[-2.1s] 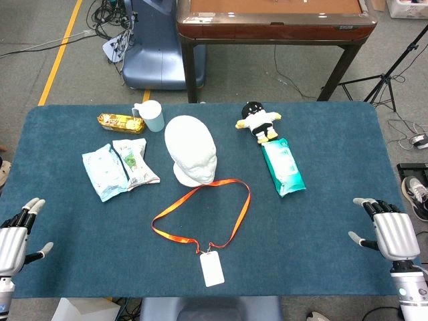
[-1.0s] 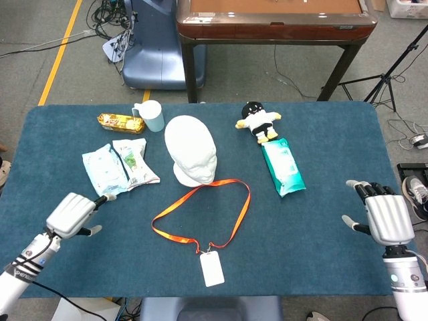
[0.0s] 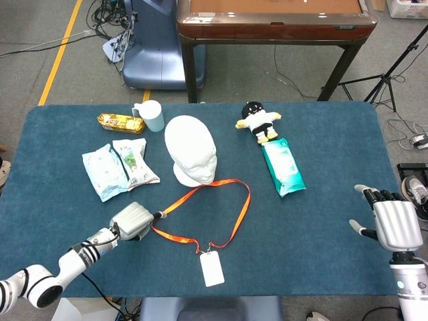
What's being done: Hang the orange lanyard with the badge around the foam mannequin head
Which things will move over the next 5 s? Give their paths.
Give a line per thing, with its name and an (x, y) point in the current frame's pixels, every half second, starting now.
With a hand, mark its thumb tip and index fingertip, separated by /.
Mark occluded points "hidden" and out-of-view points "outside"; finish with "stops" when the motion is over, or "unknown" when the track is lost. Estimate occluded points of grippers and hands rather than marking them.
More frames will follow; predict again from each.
orange lanyard with white badge: (203, 231) (201, 231) (197, 231) (187, 231) stops
left robot hand: (148, 228)/(165, 215) (144, 229)/(159, 217) (130, 228)/(145, 216) (117, 228)/(130, 213) (132, 224)/(143, 203) (136, 213)/(142, 199) (137, 214)/(142, 199) (137, 214)/(141, 200) (137, 212)/(140, 199) (136, 208)/(137, 198) (136, 208)/(136, 202)
right robot hand: (350, 221)/(355, 187) (351, 222)/(356, 188) (349, 223)/(354, 189) (348, 224)/(352, 190) (353, 226)/(359, 192) (357, 227)/(364, 193) (358, 228)/(366, 194) (358, 229)/(365, 194) (359, 229)/(367, 194) stops

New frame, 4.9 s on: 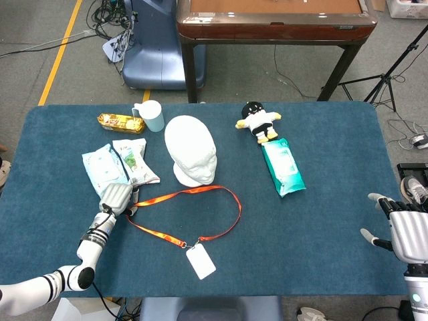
left robot hand: (136, 208)/(136, 202) (137, 207)/(136, 203) (141, 208)/(141, 204) (145, 208)/(145, 205) (146, 210)/(146, 206) (146, 212)/(146, 208) (148, 213)/(148, 209) (151, 217)/(152, 213) stops
right robot hand: (361, 230)/(369, 195) (362, 230)/(369, 196) (348, 229)/(351, 195) (313, 216)/(314, 191) (285, 210)/(286, 193) (267, 212)/(260, 198) (249, 216)/(241, 202) (249, 223)/(240, 206) (257, 230)/(247, 212) (243, 225)/(234, 206) (237, 226)/(227, 207)

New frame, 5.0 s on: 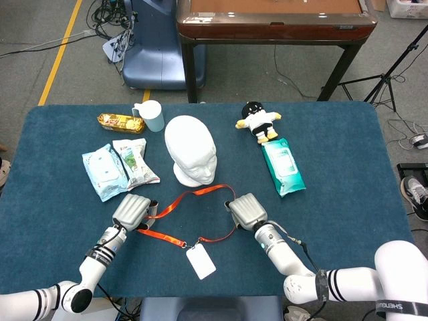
orange lanyard with white badge: (189, 231) (190, 231) (199, 235) (199, 235) (199, 235) (199, 235) (198, 235) (198, 237) (198, 237) (198, 237) (200, 229)
left robot hand: (154, 219)/(154, 215) (154, 220)/(154, 216) (156, 222)/(156, 218) (156, 221)/(156, 217) (157, 220)/(158, 216) (157, 220)/(158, 216) (155, 220)/(156, 216) (155, 220)/(156, 216) (155, 220)/(156, 216) (156, 218)/(157, 214) (159, 206)/(159, 201)
right robot hand: (237, 226)/(227, 207) (243, 231)/(233, 213) (261, 246)/(251, 227) (247, 227)/(243, 209) (238, 207)/(236, 190) (226, 203)/(223, 187) (221, 203)/(219, 192) (221, 204)/(221, 197) (220, 203)/(220, 199) (217, 203)/(217, 199) (228, 189)/(228, 184)

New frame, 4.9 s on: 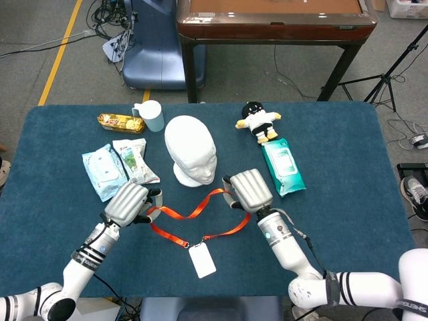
orange lanyard with white badge: (199, 232) (201, 218) (197, 191) (200, 173) (198, 162) (197, 160) (193, 160) (190, 162) (187, 169) (185, 175) (185, 175)
left robot hand: (159, 211)/(160, 206) (158, 188)/(158, 183) (159, 167)/(160, 162) (166, 145)/(166, 140) (166, 124)/(165, 120) (160, 113)/(159, 108) (156, 112)/(152, 102) (155, 115)/(146, 83) (144, 114)/(131, 73) (124, 120)/(110, 76) (104, 147)/(96, 104)
right robot hand: (225, 194)/(226, 189) (236, 168)/(237, 162) (239, 146)/(241, 141) (245, 130)/(247, 125) (243, 117)/(245, 112) (240, 116)/(243, 111) (235, 120)/(238, 110) (226, 131)/(231, 99) (221, 136)/(224, 94) (232, 140)/(234, 94) (268, 151)/(270, 101)

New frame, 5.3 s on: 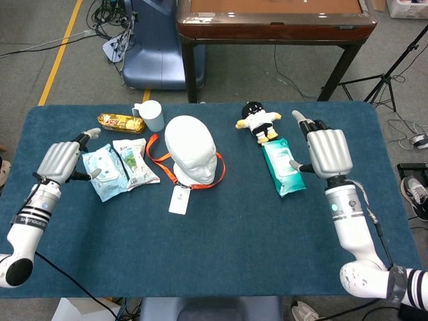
orange lanyard with white badge: (185, 175) (185, 175) (185, 175) (185, 175) (185, 175) (185, 177) (184, 183) (183, 189) (183, 189) (182, 193) (182, 198)
left robot hand: (100, 171)/(100, 130) (106, 187)/(109, 151) (125, 198)/(135, 174) (146, 200)/(160, 185) (160, 200)/(174, 183) (166, 205)/(179, 189) (168, 216)/(183, 200) (168, 221)/(184, 205) (171, 215)/(186, 198) (172, 220)/(187, 203) (168, 225)/(183, 208)
right robot hand: (291, 162)/(294, 112) (328, 196)/(338, 149) (348, 217)/(363, 172) (352, 220)/(366, 177) (355, 222)/(371, 179) (358, 223)/(375, 180) (359, 223)/(377, 181) (358, 224)/(375, 182) (359, 225)/(378, 183) stops

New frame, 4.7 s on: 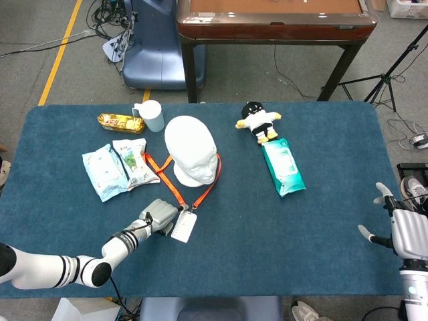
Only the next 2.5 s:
left robot hand: (172, 225)/(187, 207) (166, 226)/(181, 209) (151, 223)/(165, 201) (109, 216)/(115, 184) (62, 220)/(57, 186) (51, 231)/(44, 199)
right robot hand: (359, 226)/(377, 184) (360, 226)/(379, 183) (364, 225)/(382, 182) (364, 224)/(381, 182) (356, 228)/(367, 186) (351, 231)/(359, 191)

